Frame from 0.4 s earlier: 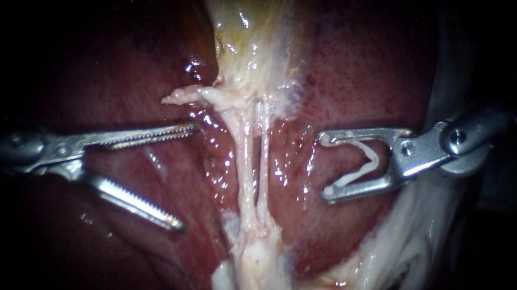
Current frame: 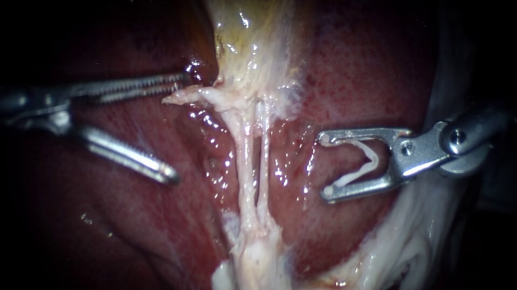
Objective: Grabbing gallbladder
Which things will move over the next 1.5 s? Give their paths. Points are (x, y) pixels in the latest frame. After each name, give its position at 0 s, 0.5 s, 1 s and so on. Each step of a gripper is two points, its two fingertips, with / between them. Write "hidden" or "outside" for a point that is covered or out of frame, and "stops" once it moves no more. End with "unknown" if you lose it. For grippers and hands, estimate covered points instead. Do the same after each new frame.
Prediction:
left forceps gripper: (188, 78)/(177, 178) (215, 56)/(204, 130) (217, 94)/(215, 104) (199, 75)/(197, 87)

